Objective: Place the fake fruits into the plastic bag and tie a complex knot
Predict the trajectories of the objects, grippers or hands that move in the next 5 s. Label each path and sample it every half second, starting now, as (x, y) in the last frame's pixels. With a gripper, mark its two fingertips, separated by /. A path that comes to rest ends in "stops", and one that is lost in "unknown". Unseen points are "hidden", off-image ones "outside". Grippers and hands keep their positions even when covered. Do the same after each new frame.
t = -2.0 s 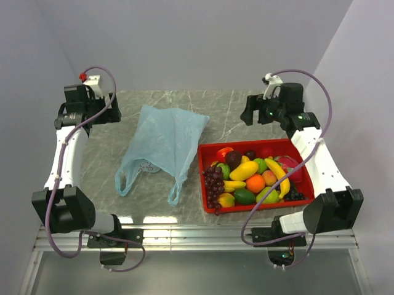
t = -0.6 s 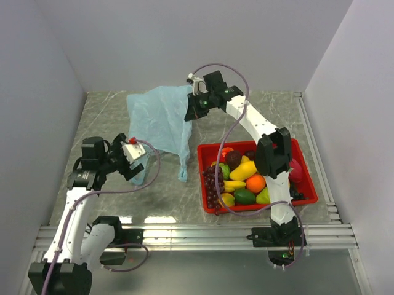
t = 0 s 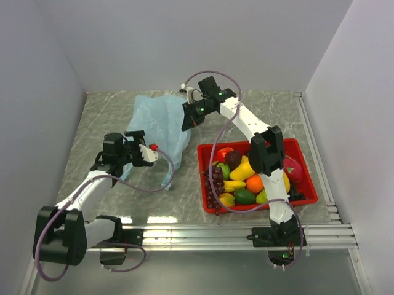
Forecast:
light blue plastic bag: (159, 131) (159, 131) (159, 134) (155, 154) (160, 154) (164, 154) (165, 154) (169, 146) (169, 154) stops
robot's left gripper: (142, 132)/(147, 151) (145, 136)/(146, 137) (156, 138)/(156, 138) (159, 148)/(159, 148) (164, 144)/(164, 144) (168, 144)/(168, 144) (165, 141)/(165, 141) (157, 140)/(157, 140) (171, 156)/(171, 156) stops
robot's right gripper: (182, 130)/(182, 130) (182, 130)/(182, 130) (169, 104)/(176, 100) (203, 83)/(216, 78) (236, 141)/(249, 134) (219, 146)/(233, 134) (208, 152)/(220, 138) (217, 112)/(217, 112) (227, 136)/(234, 127) (226, 143)/(236, 133) (210, 172)/(222, 164)

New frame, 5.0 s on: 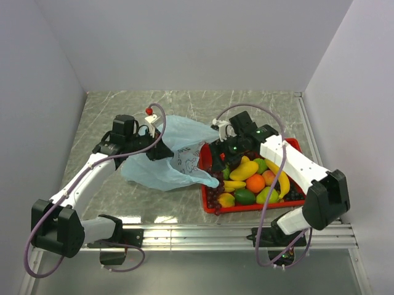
light blue plastic bag: (170, 153) (170, 154) (170, 155) (174, 158) (179, 152) (179, 149) (181, 148) (173, 148) stops
bunch of red grapes: (214, 187) (215, 189) (218, 180) (222, 145) (224, 130) (226, 123) (204, 129) (195, 147) (187, 152) stops
robot's left gripper: (174, 154)/(174, 154) (173, 156)/(173, 156) (173, 157)/(173, 157) (177, 150)/(177, 150) (177, 145)/(177, 145) (178, 141)/(178, 141) (182, 132)/(182, 132) (180, 131)/(180, 131) (178, 139)/(178, 139) (173, 142)/(173, 142) (171, 141)/(172, 143)
robot's right gripper: (212, 170)/(224, 163) (207, 180)/(217, 172) (214, 169)/(214, 169) (218, 131)/(219, 131) (221, 123)/(221, 123) (225, 102)/(226, 101) (202, 111)/(203, 110) (191, 145)/(192, 145) (176, 146)/(188, 134) (207, 136)/(220, 120) (218, 147)/(224, 138)

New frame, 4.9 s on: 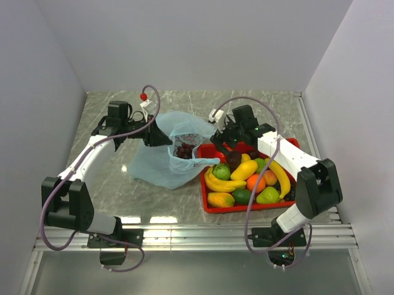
light blue plastic bag: (173, 151) (173, 150) (173, 150) (184, 139) (187, 144) (181, 146) (180, 148) (181, 149) (181, 149) (179, 147) (177, 145)
robot's left gripper: (172, 141)/(172, 142) (175, 116)/(179, 133) (203, 155)/(201, 173) (187, 145)/(187, 145) (172, 178)/(172, 178) (169, 146)/(174, 166) (155, 145)/(164, 173) (163, 125)/(177, 140) (174, 136)/(178, 136) (165, 131)/(165, 131) (162, 131)/(162, 131)
robot's right gripper: (217, 149)/(225, 136) (218, 133)/(218, 133) (216, 130)/(216, 130) (218, 108)/(218, 108) (217, 98)/(217, 98) (205, 99)/(205, 99) (205, 95)/(205, 95) (204, 97)/(204, 97) (204, 98)/(204, 97) (216, 108)/(228, 94) (237, 153)/(249, 141)

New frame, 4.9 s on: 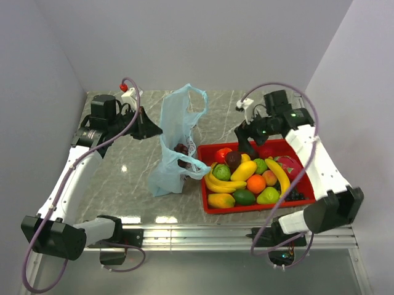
dark maroon round fruit: (233, 159) (233, 159) (222, 131) (211, 105) hidden hidden hidden hidden hidden hidden hidden
red-orange tomato-like fruit: (224, 155) (224, 155) (224, 155) (224, 155) (224, 155) (224, 155) (224, 155) (225, 152) (222, 135) (193, 122) (192, 147)
robot's right gripper: (238, 150)/(250, 137) (229, 162)/(241, 150) (229, 163)/(238, 155) (199, 113)/(207, 101) (176, 135)/(186, 119) (222, 144)/(235, 132) (219, 155)/(235, 149) (215, 159)/(230, 156) (222, 132)/(237, 125) (179, 127)/(191, 113) (201, 123)/(215, 109)

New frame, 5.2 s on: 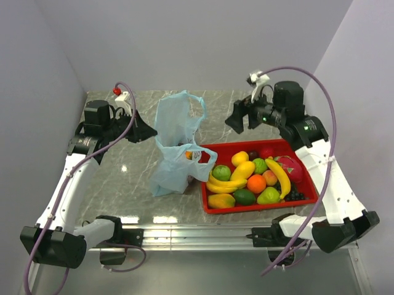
bumpy green round fruit: (222, 173) (222, 173) (225, 173) (227, 144) (218, 121) (197, 130) (175, 138) (169, 141) stops
bunch of yellow bananas: (223, 181) (223, 181) (223, 181) (223, 181) (223, 181) (223, 181) (223, 181) (223, 181) (224, 180) (235, 167) (225, 88)
yellow oblong mango: (243, 172) (243, 172) (243, 171) (242, 171) (241, 171) (241, 171) (241, 171) (241, 171) (241, 171) hidden (228, 171)
robot's right gripper: (225, 121)/(240, 111) (220, 164)/(233, 156) (216, 175)/(229, 167) (219, 155)/(231, 148) (190, 112)/(200, 99) (171, 133)/(183, 117) (225, 115)/(241, 105) (214, 181)/(225, 168) (213, 192)/(223, 179) (223, 174)/(229, 168) (216, 94)/(224, 88)

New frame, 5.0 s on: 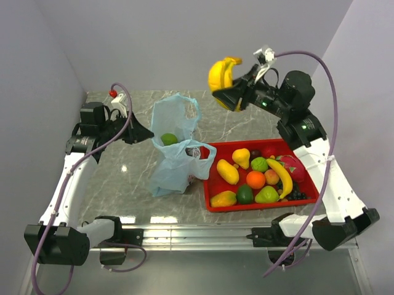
light blue plastic bag: (176, 148) (176, 148) (175, 149) (171, 149) (170, 149) (170, 149) (170, 149) (169, 150) stops
bunch of yellow bananas: (224, 83) (175, 118) (170, 152) (165, 171) (164, 171) (163, 171) (163, 171) (163, 171) hidden hidden hidden
yellow oblong mango: (228, 171) (229, 171) (228, 171) (228, 171) (228, 172) (225, 166) (211, 110) (171, 135) hidden hidden hidden
robot's left gripper: (153, 134)/(153, 134) (154, 130)/(154, 130) (152, 130)/(152, 130) (152, 129)/(152, 129) (152, 130)/(152, 130) (151, 131)/(151, 131) (151, 132)/(151, 132) (151, 131)/(151, 131) (148, 126)/(148, 126) (147, 123)/(147, 123) (147, 122)/(147, 122)
robot's right gripper: (213, 92)/(220, 86) (168, 128)/(172, 124) (163, 140)/(172, 129) (217, 123)/(232, 114) (221, 172)/(237, 166) (219, 175)/(231, 171) (199, 112)/(209, 102) (164, 146)/(175, 133) (192, 104)/(205, 90) (182, 117)/(193, 105) (188, 121)/(196, 109)

